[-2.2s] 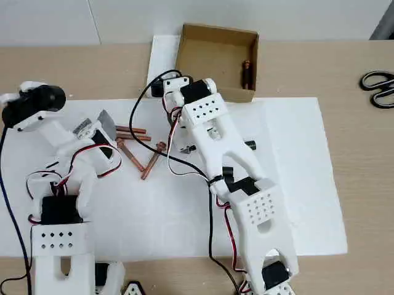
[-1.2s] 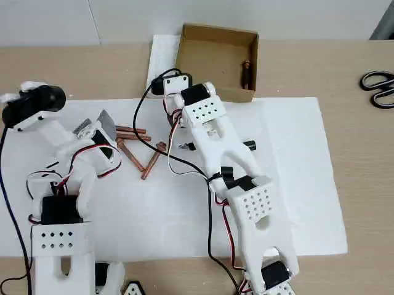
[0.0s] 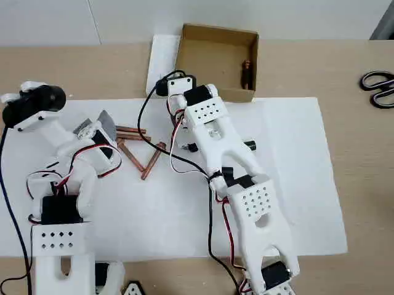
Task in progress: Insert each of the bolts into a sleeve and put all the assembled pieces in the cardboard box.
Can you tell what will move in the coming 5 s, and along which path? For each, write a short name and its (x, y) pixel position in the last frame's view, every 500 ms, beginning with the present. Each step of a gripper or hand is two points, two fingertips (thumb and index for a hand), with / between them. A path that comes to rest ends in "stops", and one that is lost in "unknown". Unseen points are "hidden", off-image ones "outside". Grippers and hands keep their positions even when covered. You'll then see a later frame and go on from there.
cardboard box: (217, 63) (217, 63) (206, 64) stops
copper bolt with black sleeve: (246, 75) (246, 75) (233, 74) (237, 74) (237, 74) hidden (237, 74) stops
black sleeve: (197, 146) (194, 141) (194, 137) (193, 132) hidden hidden (230, 174) (233, 180) (232, 181) stops
left gripper: (88, 119)/(104, 109) (88, 119)/(104, 109) (89, 120)/(105, 111) (89, 120)/(104, 112) (85, 112)/(98, 106) (87, 107)/(96, 104) (105, 109)/(114, 106) (118, 149)/(126, 146) (127, 145)/(139, 146) (138, 152)/(154, 152) (144, 146)/(160, 148)
right gripper: (187, 149)/(199, 142) (185, 143)/(196, 136) (186, 139)/(196, 132) (188, 127)/(199, 121) (199, 122)/(211, 118) (216, 145)/(228, 141) (220, 172)/(235, 167) (222, 183)/(239, 179) (222, 186)/(238, 180) (224, 187)/(240, 181) (226, 187)/(242, 182)
human hand: outside (288, 44)/(267, 62) (268, 36)/(247, 53) outside outside outside outside outside outside outside outside

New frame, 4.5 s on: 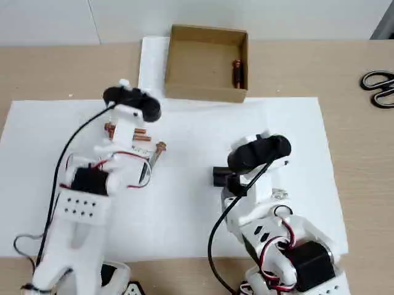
left gripper: (138, 152)/(154, 152) (144, 146)/(160, 148) (147, 147)/(162, 150) (148, 150)/(163, 154) (150, 153)/(163, 157) (151, 153)/(164, 158) (152, 154)/(166, 158) (152, 154)/(165, 158) (151, 154)/(163, 157) stops

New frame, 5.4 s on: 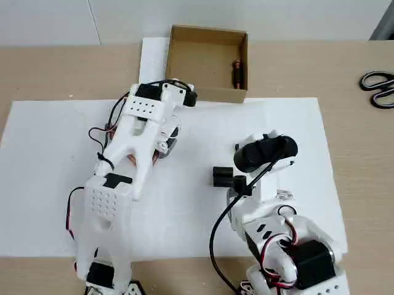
black sleeve: (240, 184) (243, 183) (246, 182) (252, 190) (243, 200) (216, 201) (191, 199) (180, 197) stops
copper bolt: (154, 159) (157, 141) (157, 115) (147, 98) (138, 132) (133, 153) (144, 165) (158, 168) (169, 169) (164, 167) (166, 171)
left gripper: (153, 155)/(161, 158) (157, 134)/(164, 137) (155, 106)/(164, 108) (143, 92)/(154, 92) (132, 127)/(147, 125) (125, 146)/(142, 143) (129, 155)/(148, 151) (141, 155)/(159, 151) (151, 154)/(170, 152) (148, 152)/(166, 150) (150, 157)/(168, 156)
right gripper: (230, 189)/(247, 184) (233, 187)/(250, 183) (236, 186)/(253, 182) (242, 193)/(259, 190) (232, 203)/(251, 199) (206, 204)/(223, 195) (182, 203)/(197, 191) (171, 200)/(187, 187) stops

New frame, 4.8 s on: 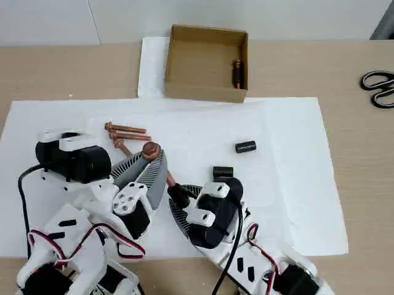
black sleeve: (179, 195) (182, 194) (183, 195) (186, 195) (183, 192) (184, 195) (185, 194) (209, 171) (229, 152) (231, 101) (227, 80)
copper bolt: (162, 165) (171, 176) (176, 183) (180, 185) (180, 186) (180, 189) (182, 190) (207, 166) (227, 147) (230, 101) (226, 80)
left gripper: (145, 151)/(164, 149) (155, 163)/(173, 162) (162, 171)/(179, 171) (167, 176)/(184, 176) (168, 176)/(196, 182) (167, 168)/(195, 177) (159, 148)/(186, 153) (132, 102)/(158, 97) (130, 92)/(147, 87) (137, 96)/(148, 92) (138, 98)/(149, 95)
right gripper: (169, 199)/(185, 186) (172, 197)/(187, 183) (175, 199)/(187, 183) (177, 199)/(189, 183) (177, 198)/(189, 183) (176, 199)/(190, 183) (174, 197)/(188, 181) (199, 173)/(215, 163) (219, 154)/(234, 147) (222, 108)/(237, 102) (219, 87)/(234, 82)

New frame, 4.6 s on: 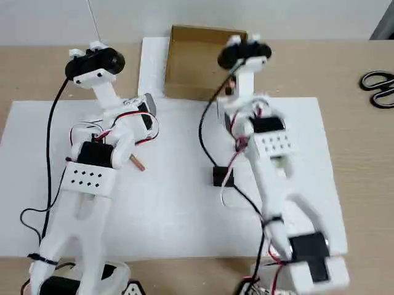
black sleeve: (231, 90) (226, 78) (221, 66) hidden hidden hidden hidden hidden (229, 71) stops
copper bolt: (230, 90) (225, 77) (220, 65) hidden hidden hidden hidden hidden (229, 73) stops
left gripper: (138, 97)/(149, 93) (138, 98)/(149, 95) (139, 100)/(149, 98) (140, 100)/(150, 98) (142, 99)/(152, 97) (143, 98)/(154, 96) (140, 107)/(151, 105) (137, 118)/(148, 115) (134, 128)/(145, 125) stops
right gripper: (222, 98)/(237, 92) (218, 85)/(233, 79) (215, 72)/(228, 67) (212, 66)/(227, 62) (209, 66)/(228, 62) (207, 66)/(228, 63) (207, 89)/(229, 84) (208, 118)/(230, 111) (213, 140)/(235, 132) (228, 142)/(246, 133) (233, 146)/(248, 135)

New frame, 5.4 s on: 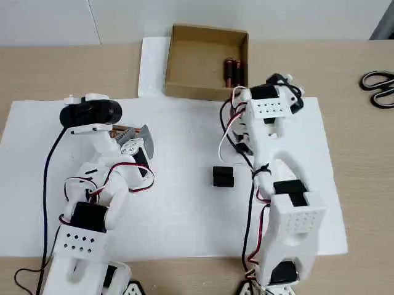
black sleeve: (246, 147) (247, 147) (243, 147) (224, 147) (207, 152) (214, 162) (230, 172) (237, 173) stops
left gripper: (134, 128)/(146, 125) (134, 128)/(146, 125) (134, 129)/(146, 126) (134, 129)/(146, 126) (134, 129)/(146, 125) (134, 130)/(146, 127) (113, 111)/(124, 106) (105, 103)/(116, 96) (111, 119)/(126, 111) (113, 132)/(130, 125) (116, 141)/(133, 131)
right gripper: (241, 153)/(249, 138) (243, 154)/(247, 140) (241, 154)/(242, 141) (222, 154)/(221, 141) (205, 159)/(204, 146) (210, 170)/(217, 157) (225, 179)/(236, 167) (231, 179)/(241, 168) stops

